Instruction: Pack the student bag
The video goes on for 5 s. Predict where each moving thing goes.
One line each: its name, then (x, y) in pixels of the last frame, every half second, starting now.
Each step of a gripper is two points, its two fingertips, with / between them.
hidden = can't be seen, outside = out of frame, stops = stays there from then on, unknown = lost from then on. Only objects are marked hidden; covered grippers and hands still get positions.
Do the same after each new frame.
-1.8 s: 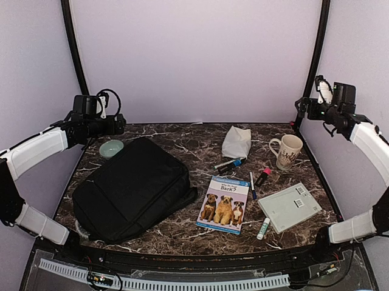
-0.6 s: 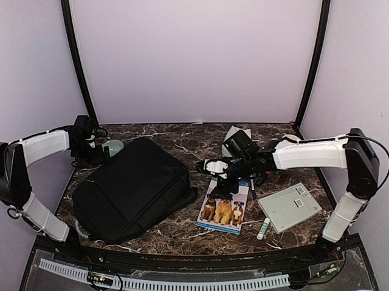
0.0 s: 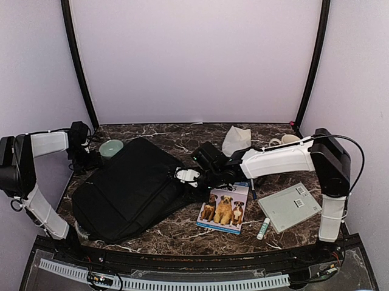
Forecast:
black backpack: (132, 190) (133, 189) (148, 185) (160, 181) (157, 179) (155, 177) (153, 161) (157, 160) stops
left gripper: (101, 166)/(92, 172) (103, 170)/(93, 176) (112, 168)/(105, 176) (120, 168)/(114, 177) (117, 179)/(112, 187) (114, 190)/(110, 198) (118, 184)/(114, 190) (119, 165)/(115, 172) (152, 166)/(146, 174) (199, 189)/(192, 197) (207, 192)/(202, 201)
right gripper: (185, 197)/(196, 201) (188, 182)/(193, 186) (194, 160)/(200, 164) (200, 146)/(205, 151) (197, 172)/(204, 177) (195, 199)/(202, 204) (197, 175)/(204, 180) (219, 167)/(229, 172) (241, 183)/(251, 189) (247, 202)/(258, 207) (244, 202)/(255, 208)

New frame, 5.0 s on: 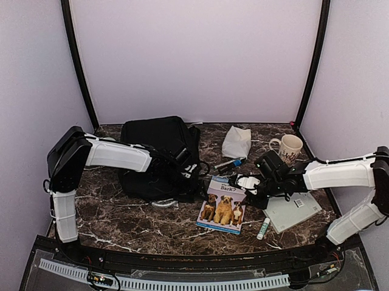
dog picture book: (224, 204) (221, 204) (218, 202) (217, 201) (217, 199) (217, 197) (217, 198) (217, 201) (219, 186) (214, 152) (212, 137)
left gripper: (207, 192)/(203, 201) (210, 195)/(206, 202) (212, 195)/(206, 202) (215, 196)/(209, 203) (219, 197)/(213, 203) (223, 197)/(216, 203) (220, 200)/(213, 205) (208, 203)/(204, 207) (209, 191)/(205, 193) (199, 162)/(196, 164) (197, 150)/(194, 151)
right gripper: (244, 202)/(255, 209) (241, 205)/(251, 210) (238, 202)/(248, 208) (237, 202)/(247, 207) (237, 202)/(247, 207) (237, 202)/(247, 207) (237, 202)/(247, 207) (238, 202)/(247, 208) (242, 192)/(250, 194) (239, 160)/(244, 151) (232, 144)/(237, 140)

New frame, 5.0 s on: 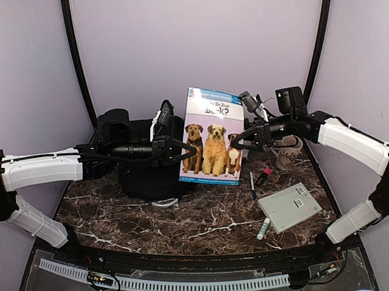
dog picture book: (213, 137) (209, 133) (207, 131) (208, 132) (209, 132) (234, 144) (246, 150) (246, 150) (245, 143) (240, 141) (229, 167)
left gripper: (197, 150)/(194, 152) (193, 147)/(191, 149) (191, 144)/(190, 146) (194, 145)/(192, 147) (194, 146)/(192, 148) (178, 170)/(168, 176) (175, 181)/(160, 188) (175, 181)/(164, 186) (168, 166)/(163, 169) (165, 144)/(162, 147) (174, 141)/(171, 143)
right gripper: (231, 144)/(236, 142) (230, 150)/(234, 149) (227, 143)/(231, 143) (223, 139)/(227, 139) (223, 137)/(227, 137) (245, 150)/(249, 150) (256, 156)/(259, 156) (256, 156)/(260, 156) (255, 149)/(259, 149) (250, 145)/(254, 145) (238, 167)/(241, 166)

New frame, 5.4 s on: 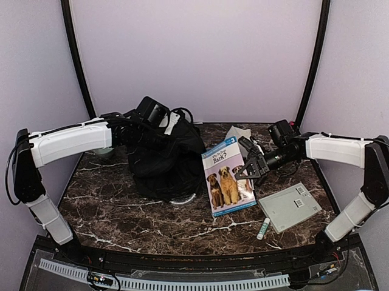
dog picture book: (229, 177) (220, 185) (195, 191) (183, 180) (183, 179) (184, 185) (184, 188) (186, 192) (183, 193) (181, 193) (180, 191)
right gripper: (235, 176)/(239, 175) (230, 184)/(234, 182) (203, 187)/(206, 186) (191, 176)/(194, 175) (190, 176)/(194, 175) (208, 176)/(205, 168) (214, 197)/(230, 198) (206, 221)/(222, 219) (200, 220)/(213, 218) (193, 221)/(207, 219) (189, 221)/(202, 219)

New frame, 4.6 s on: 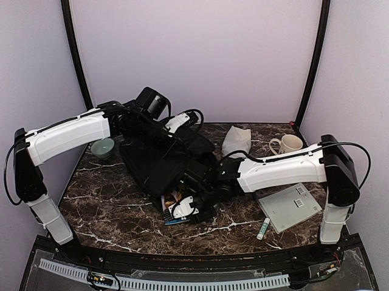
dog picture book: (181, 193) (179, 190) (176, 182) (175, 180) (175, 186) (174, 189) (173, 189) (174, 188) (173, 186) (170, 186) (168, 187)
left gripper: (178, 146)/(175, 149) (177, 146)/(174, 149) (177, 146)/(174, 149) (179, 145)/(176, 148) (179, 155)/(176, 158) (173, 175)/(165, 180) (171, 200)/(161, 208) (174, 201)/(164, 208) (166, 174)/(161, 177) (161, 164)/(158, 167) (160, 164)/(157, 166)
right gripper: (191, 221)/(205, 219) (188, 221)/(201, 219) (189, 210)/(201, 209) (191, 206)/(203, 204) (209, 207)/(224, 205) (215, 188)/(227, 189) (215, 181)/(225, 184) (216, 181)/(226, 185) (203, 192)/(218, 195) (186, 209)/(201, 210) (170, 227)/(181, 226)

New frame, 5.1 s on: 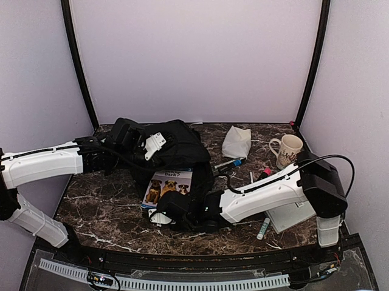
black backpack: (170, 161) (171, 160) (173, 159) (173, 162) (173, 159) (171, 159) (172, 163) (175, 166) (175, 167) stops
dog picture book: (168, 187) (172, 179) (177, 180) (180, 187) (177, 174) (175, 177) (175, 182) (176, 176) (175, 177) hidden hidden
right gripper: (170, 229)/(181, 227) (175, 218)/(185, 217) (184, 223)/(193, 214) (193, 227)/(191, 205) (188, 197)/(186, 189) (190, 199)/(187, 191) (191, 204)/(188, 196) (188, 197)/(186, 191) (187, 210)/(194, 207) (183, 209)/(193, 206) (177, 197)/(184, 190)

